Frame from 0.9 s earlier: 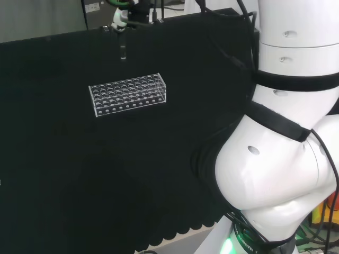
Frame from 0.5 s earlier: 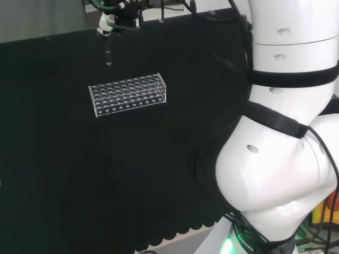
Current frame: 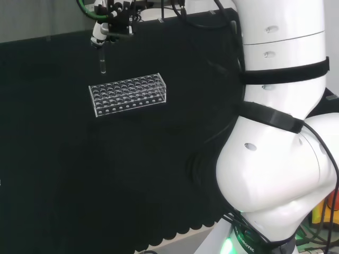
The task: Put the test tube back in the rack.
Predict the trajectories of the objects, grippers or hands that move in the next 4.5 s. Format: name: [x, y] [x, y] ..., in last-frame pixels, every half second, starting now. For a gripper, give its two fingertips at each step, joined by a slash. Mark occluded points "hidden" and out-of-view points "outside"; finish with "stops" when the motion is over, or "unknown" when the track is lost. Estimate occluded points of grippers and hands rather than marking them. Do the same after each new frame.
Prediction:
clear glass test tube: [101, 55] [100, 60] [99, 65] [100, 71] [100, 76] [100, 80] [101, 85] stops
robot gripper: [99, 49]/[100, 45] [97, 55]/[99, 51] [97, 60]/[99, 56] [98, 66]/[99, 62] [98, 71]/[99, 67] [98, 75]/[99, 71] [98, 80]/[99, 77] [97, 81]/[100, 75] [93, 68]/[98, 61] [96, 51]/[100, 44]

